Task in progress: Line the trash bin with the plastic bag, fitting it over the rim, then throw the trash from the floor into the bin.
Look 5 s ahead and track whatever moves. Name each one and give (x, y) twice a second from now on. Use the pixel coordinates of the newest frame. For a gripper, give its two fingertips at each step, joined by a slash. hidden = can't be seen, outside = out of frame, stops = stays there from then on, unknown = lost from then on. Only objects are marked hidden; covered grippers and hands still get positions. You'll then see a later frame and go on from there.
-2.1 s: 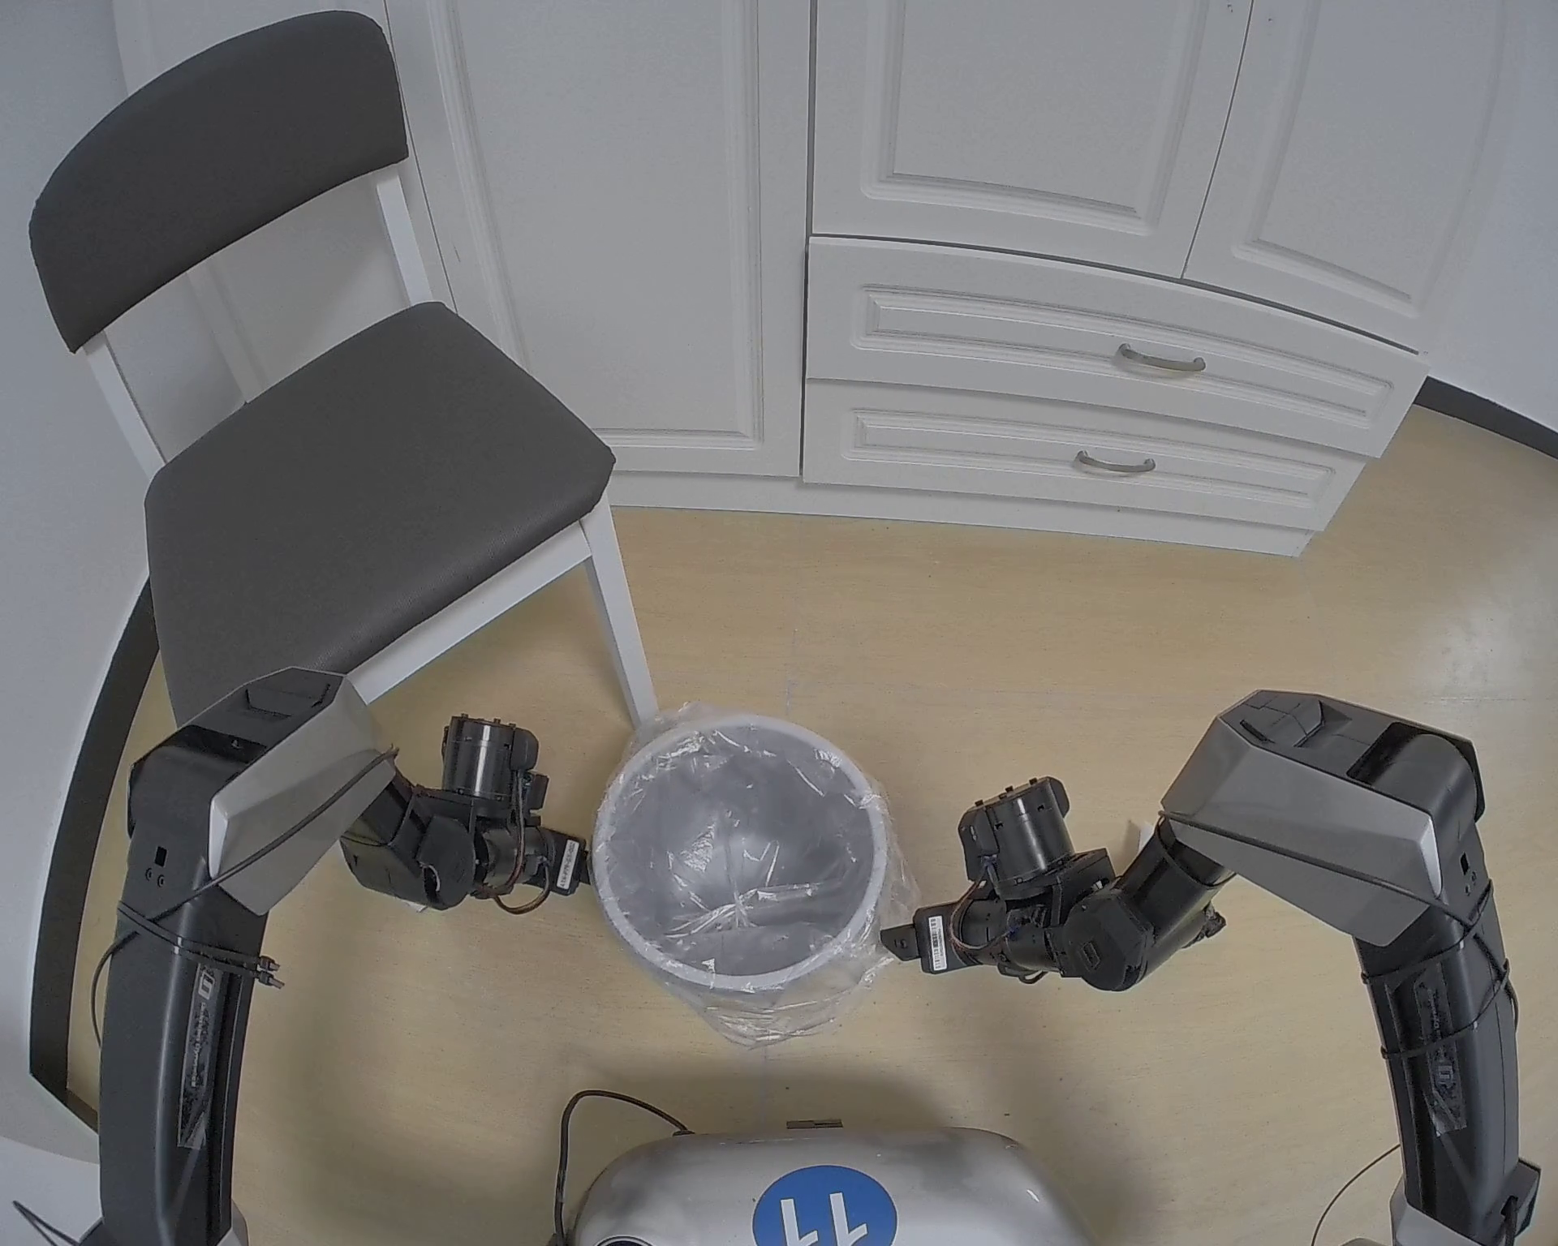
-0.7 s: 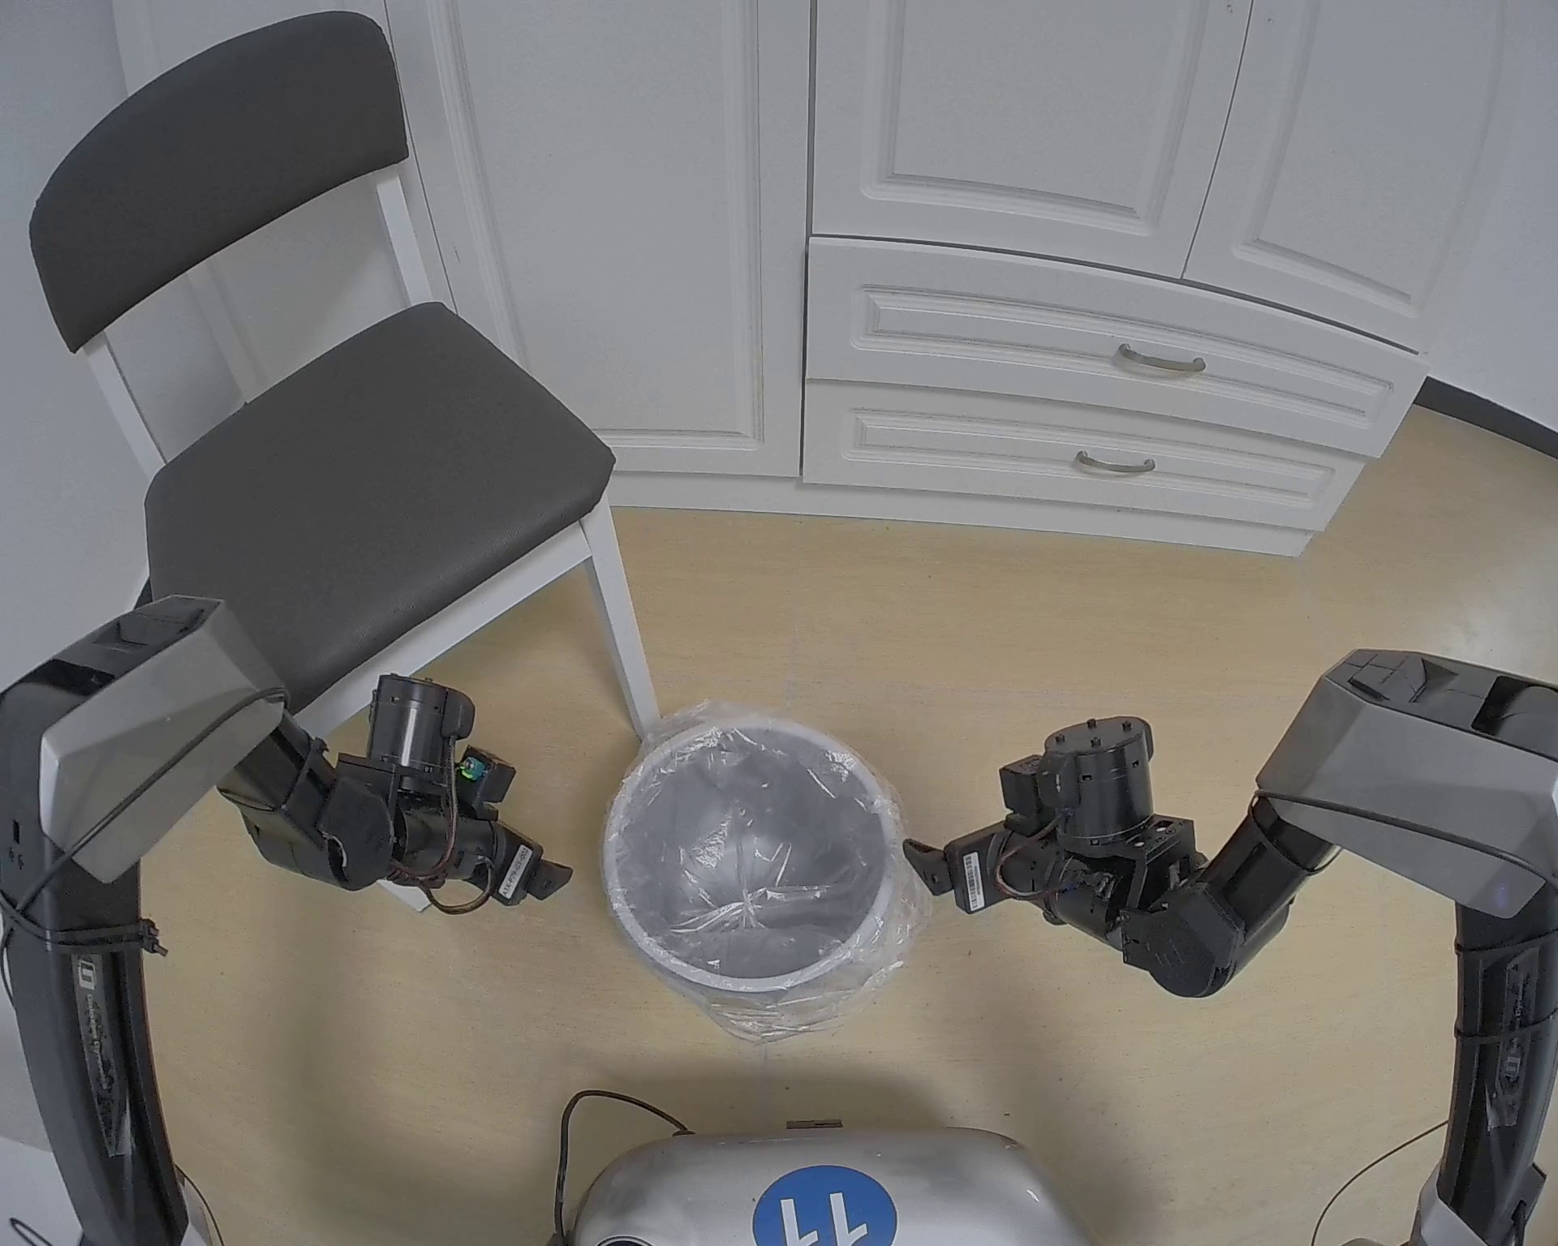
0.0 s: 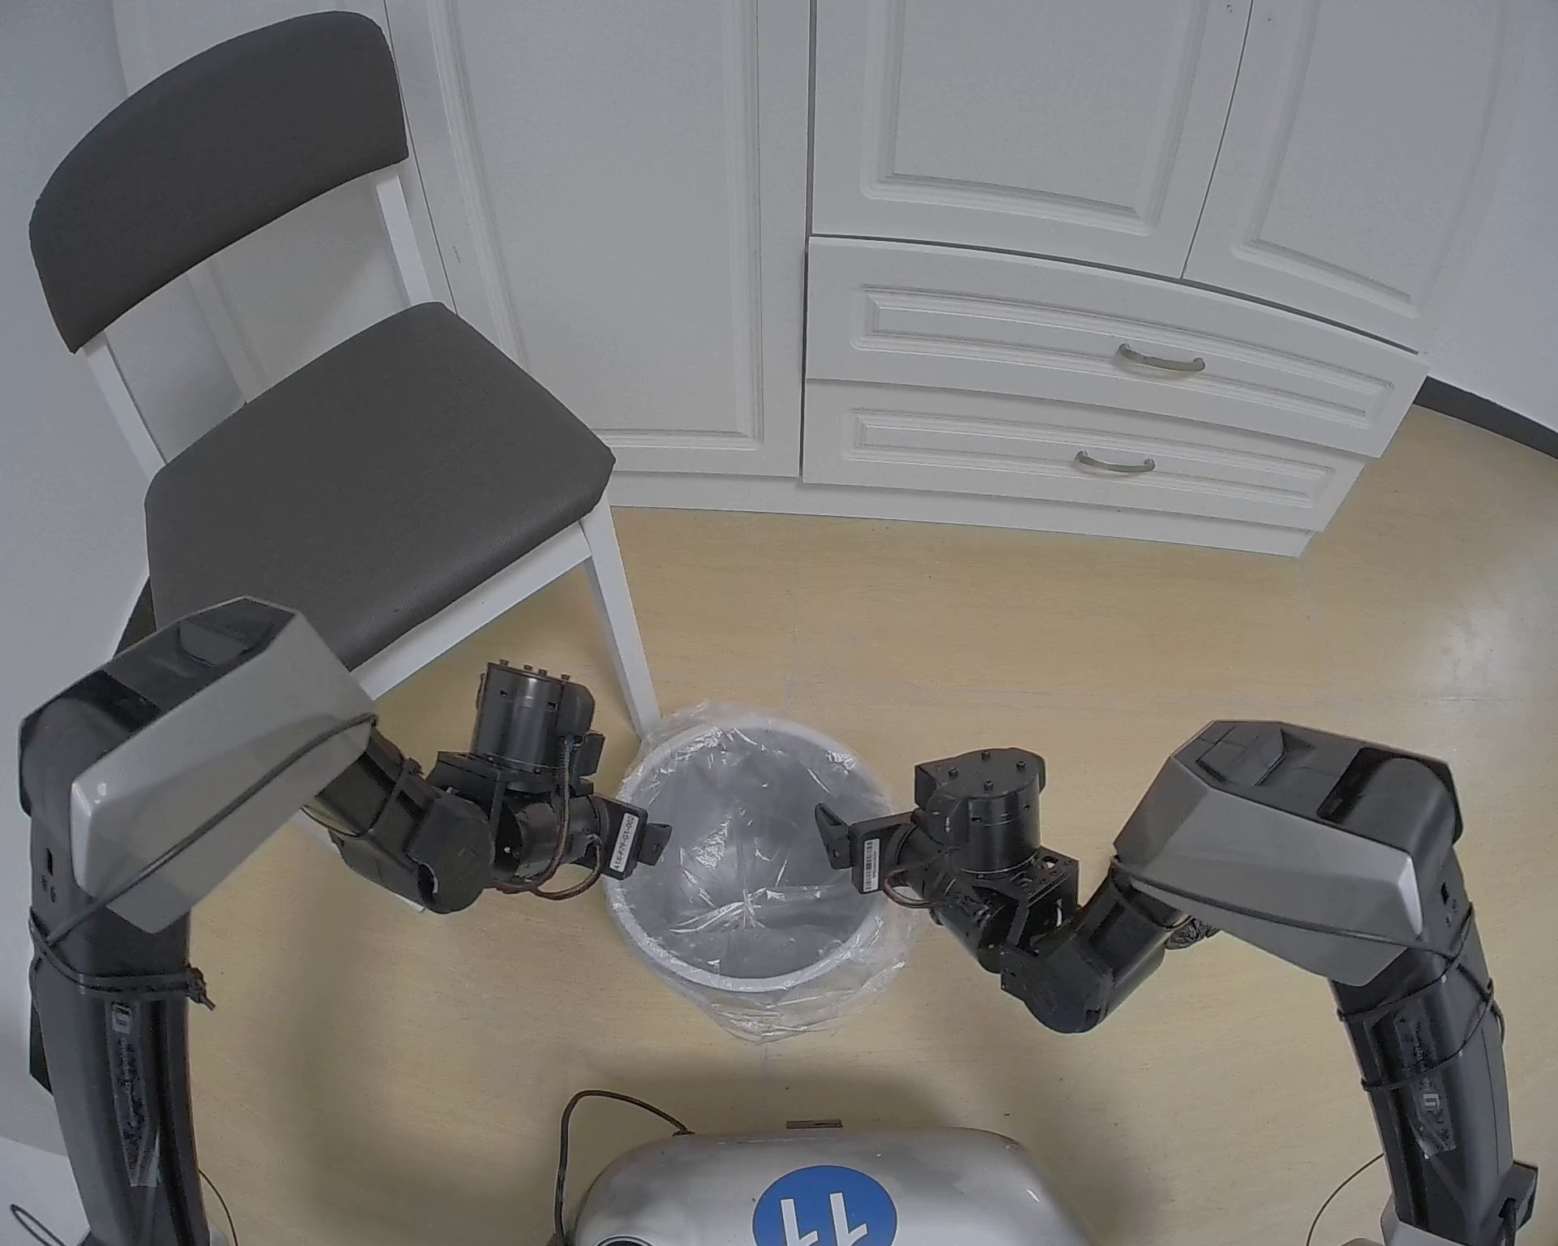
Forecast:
white round trash bin: (752, 861) (749, 848) (747, 835) (744, 827) (744, 827) (751, 833) (751, 831) (745, 822) stops
clear plastic bag: (760, 871) (757, 862) (754, 853) (751, 846) (751, 843) (758, 845) (758, 843) (750, 837) stops
robot's left gripper: (557, 790)/(661, 828) (565, 784)/(669, 809) (527, 784)/(628, 806) (526, 782)/(628, 804) (556, 796)/(662, 826) (556, 824)/(660, 865) (540, 825)/(643, 870) (540, 818)/(643, 862) (553, 804)/(661, 853) (543, 777)/(658, 829) (559, 758)/(686, 825)
robot's right gripper: (826, 809)/(934, 787) (835, 782)/(940, 775) (869, 779)/(971, 773) (864, 783)/(967, 777) (835, 819)/(943, 804) (841, 872)/(946, 841) (864, 883)/(968, 848) (862, 875)/(966, 840) (849, 872)/(957, 833) (853, 865)/(964, 824) (912, 857)/(1029, 794)

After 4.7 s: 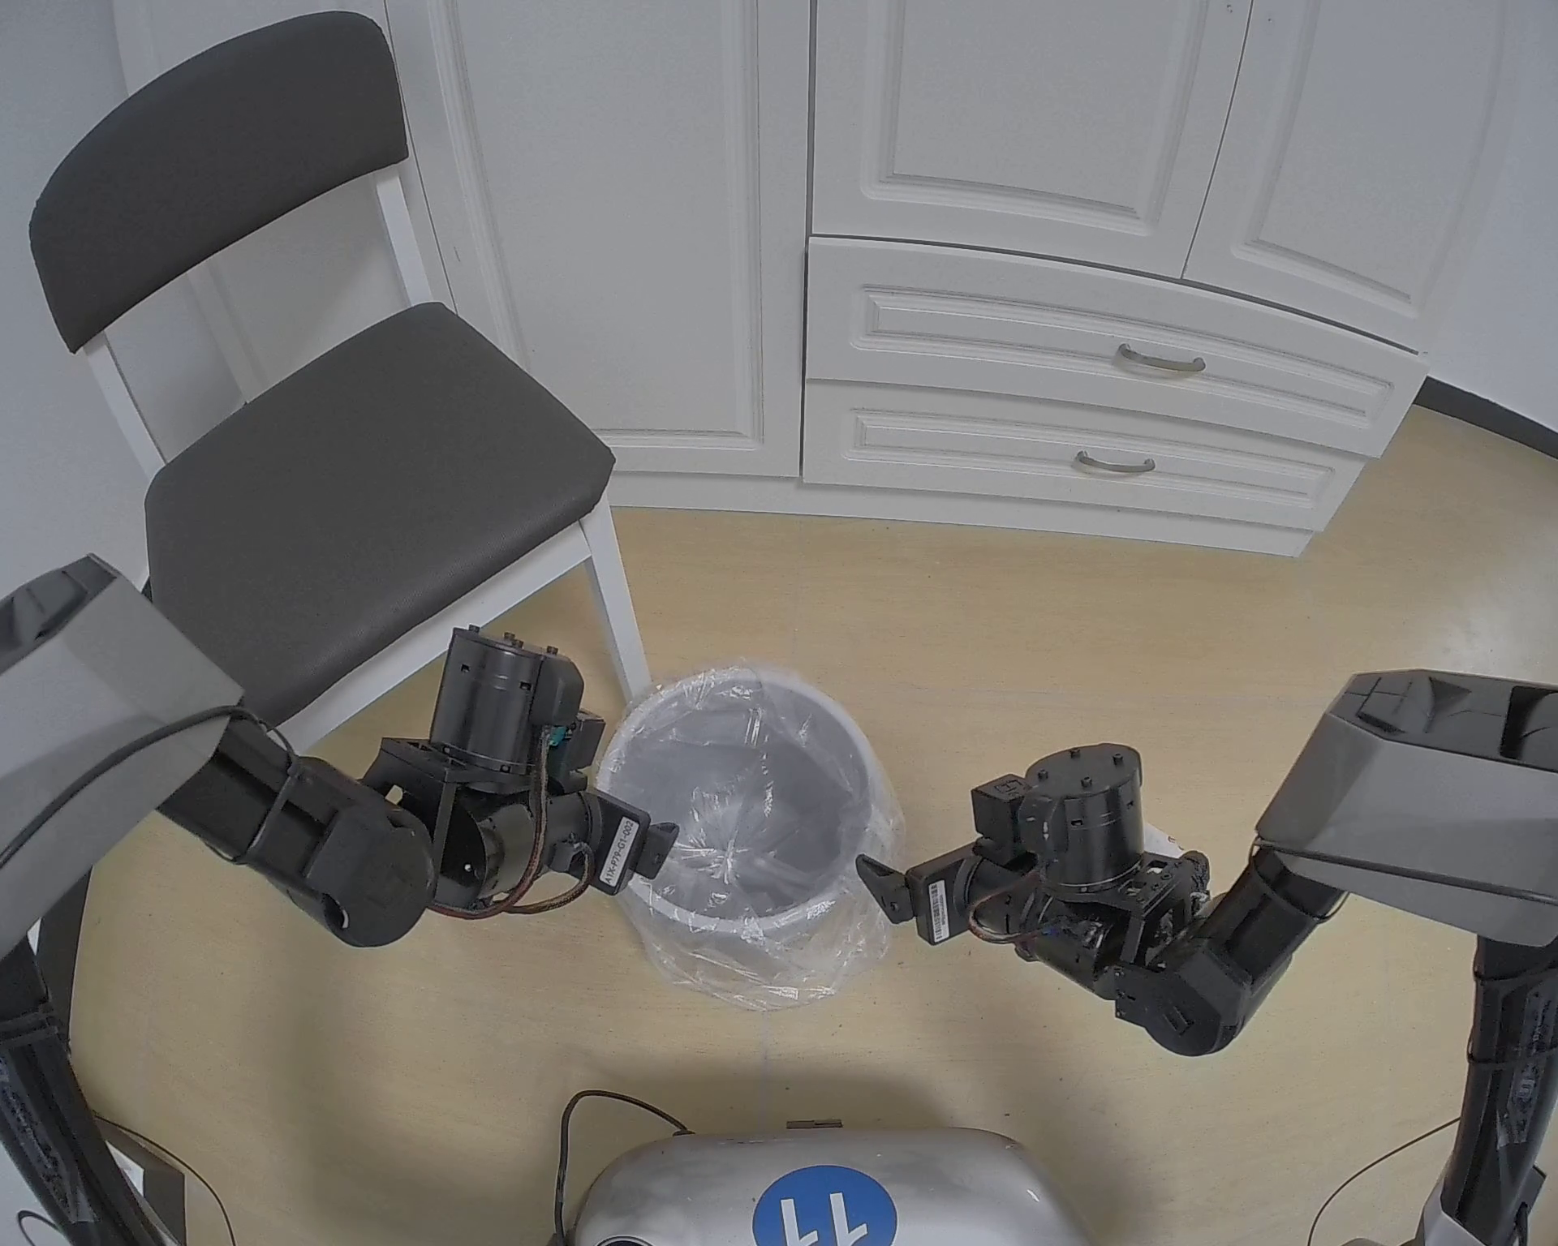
crumpled black and white wrapper: (1171, 891) hidden hidden (1171, 891) (1171, 891) (1171, 891) (1171, 893) (1159, 966) (1178, 964) (1205, 896) (1234, 774)
robot's left gripper: (549, 769)/(669, 827) (566, 750)/(700, 825) (534, 669)/(689, 746) (477, 645)/(638, 677) (367, 646)/(518, 662) (306, 599)/(457, 621) (268, 585)/(417, 608) (266, 588)/(414, 613) (263, 588)/(412, 613) (250, 577)/(399, 603) (227, 559)/(374, 585)
robot's right gripper: (866, 861)/(979, 815) (953, 850)/(1072, 774) (1085, 806)/(1212, 728) (1230, 740)/(1323, 730) (1190, 810)/(1271, 815) (1135, 800)/(1210, 821) (1131, 855)/(1207, 874) (1134, 902)/(1201, 914) (1182, 905)/(1187, 906) (1211, 827)/(1217, 828) (1241, 702)/(1248, 703)

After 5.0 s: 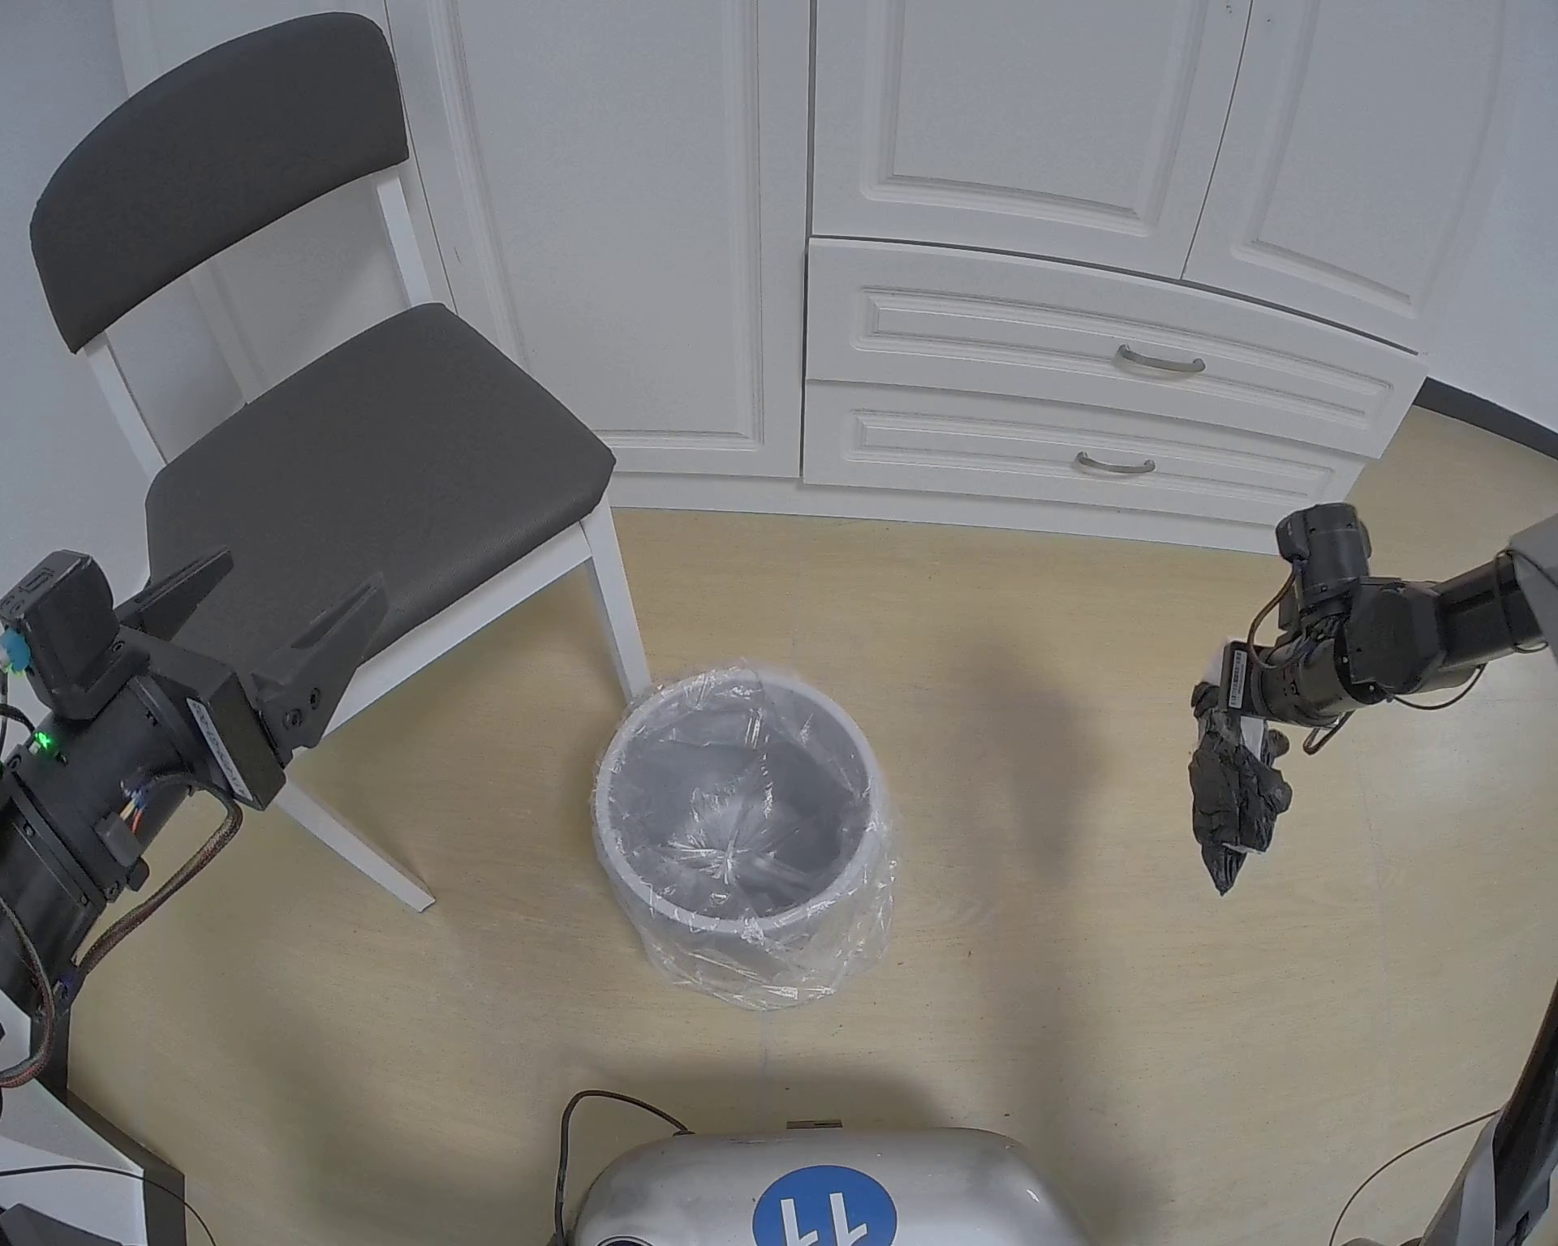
crumpled black and white wrapper: (1234, 774) (1156, 706) (1015, 711) (874, 717) (733, 723) (740, 764) (743, 788) (733, 810) stops
robot's left gripper: (227, 559)/(374, 585) (210, 545)/(357, 570) (189, 536)/(334, 563) (176, 531)/(320, 557) (174, 528)/(318, 554) stops
robot's right gripper: (1241, 702)/(1248, 703) (1160, 626)/(1168, 626) (977, 531)/(988, 532) (767, 642)/(778, 642) (747, 696)/(756, 696) (752, 744)/(760, 744) (745, 784)/(753, 783) (739, 834)/(747, 833) (730, 801)/(738, 800) (733, 790)/(741, 789) (714, 793)/(763, 786)

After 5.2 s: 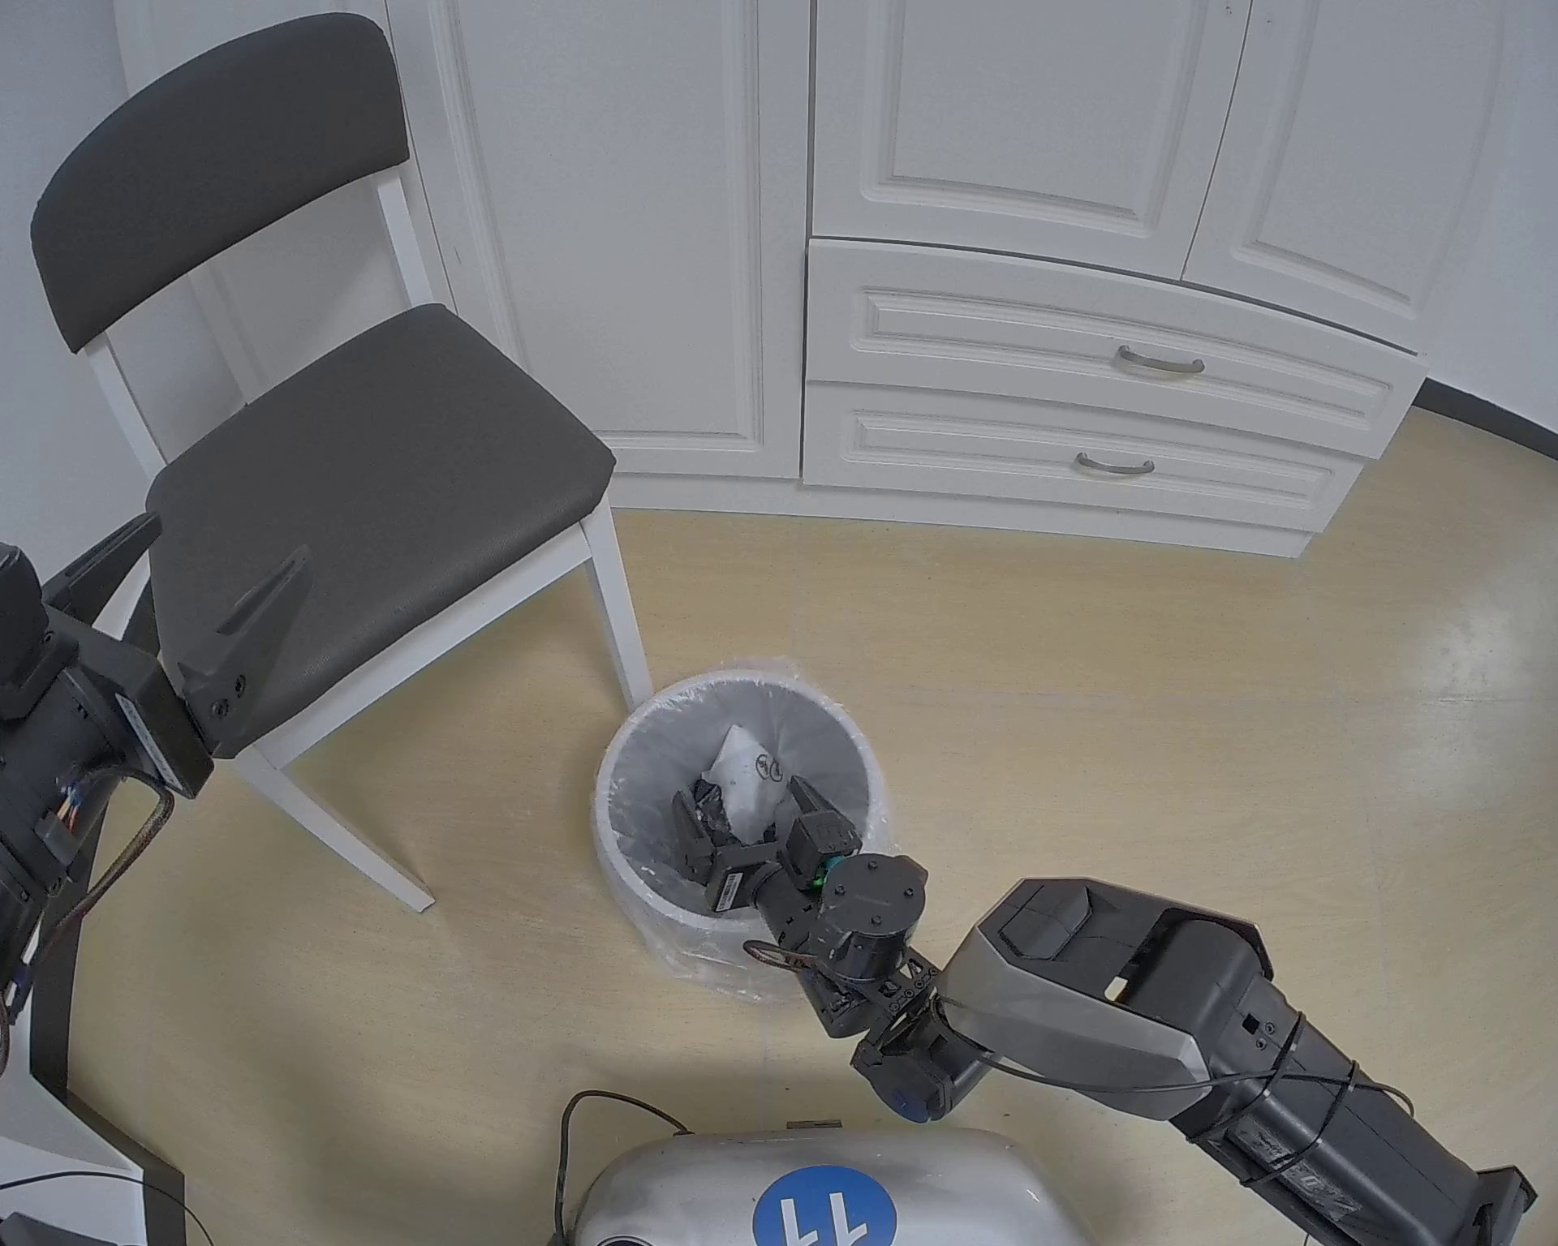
robot's left gripper: (156, 524)/(300, 558) (154, 523)/(297, 557) (156, 524)/(300, 559) (160, 532)/(304, 568) (191, 619)/(334, 669) (135, 654)/(262, 688) (53, 627)/(171, 653) outside/(25, 605) outside outside outside
robot's right gripper: (683, 797)/(792, 782) (703, 786)/(817, 768) (820, 714)/(931, 704) (870, 764)/(979, 762) (978, 809)/(1093, 793) (1115, 806)/(1231, 778) (1359, 667)/(1461, 670) outside outside stops

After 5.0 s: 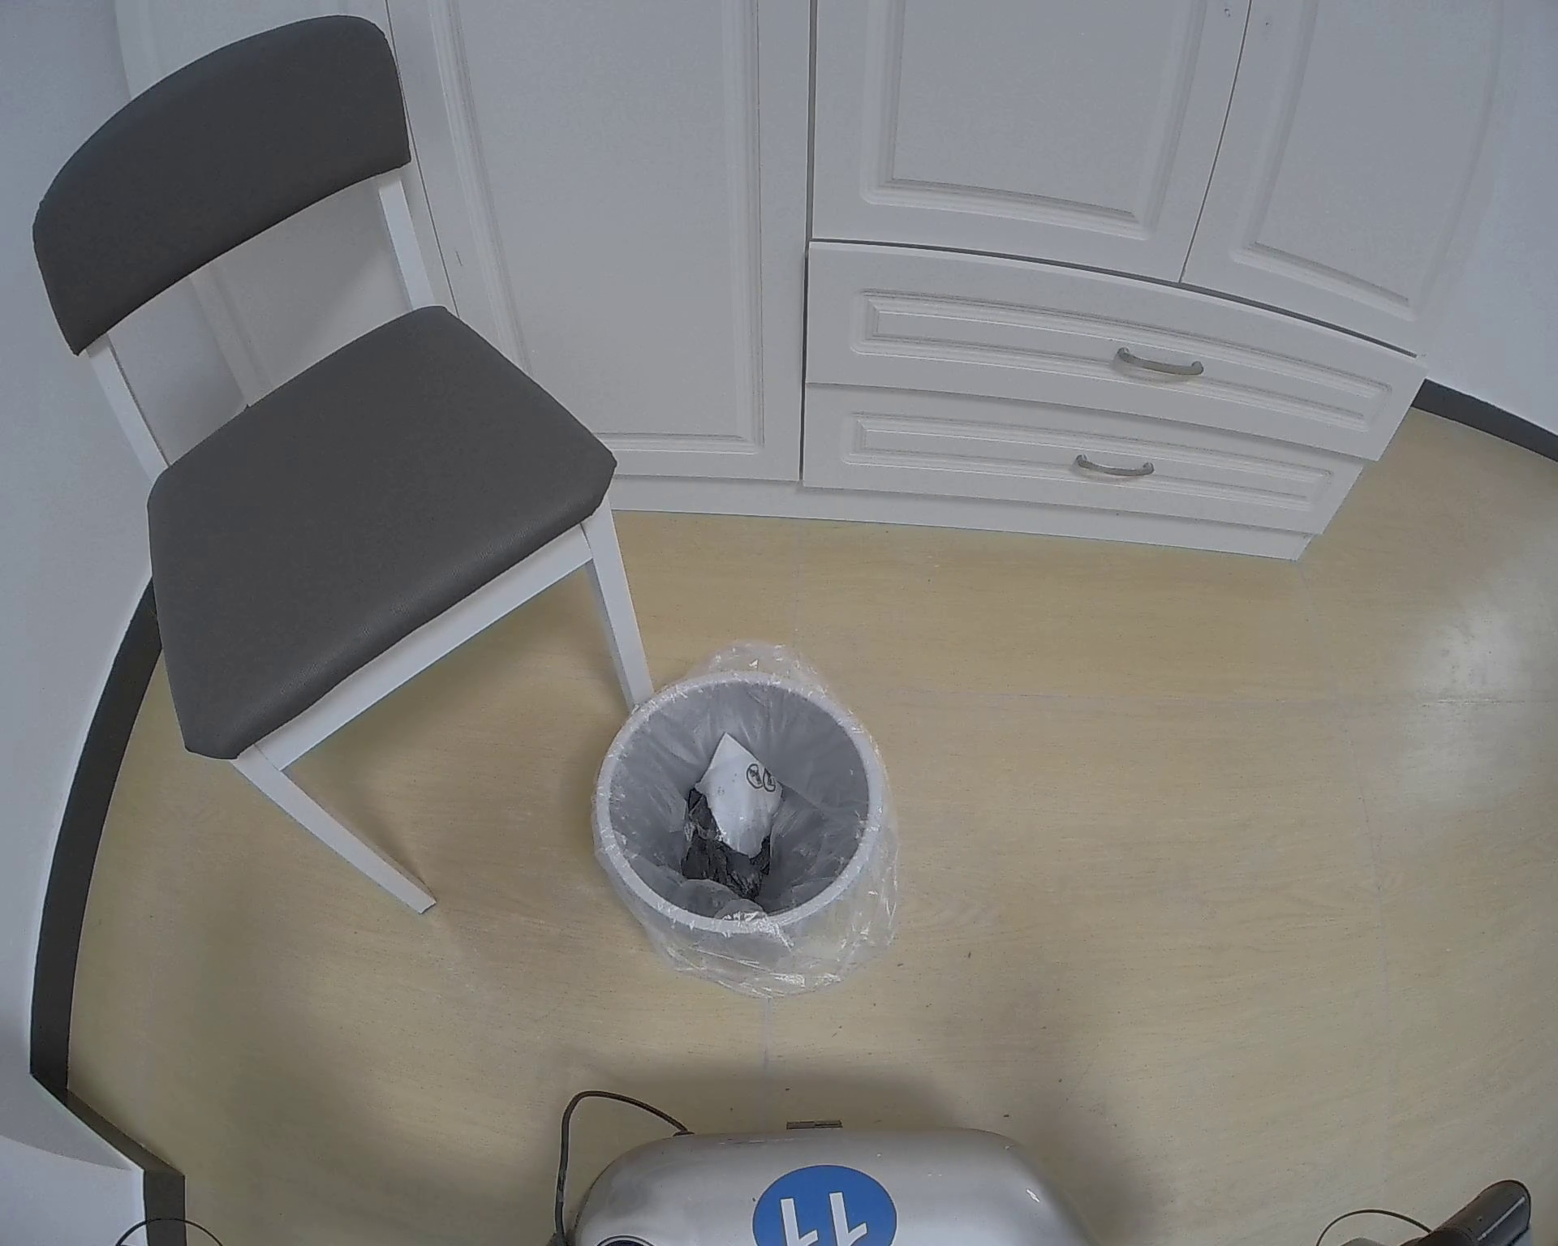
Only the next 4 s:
robot's left gripper: outside outside outside/(111, 1045) (18, 995)/(163, 1088) (51, 1021)/(175, 1097) (70, 1035)/(190, 1109) stops
robot's right gripper: outside outside outside outside (1556, 957)/outside (1514, 1002)/outside (1498, 1013)/outside (1471, 1039)/outside (1444, 1068)/(1531, 1006)

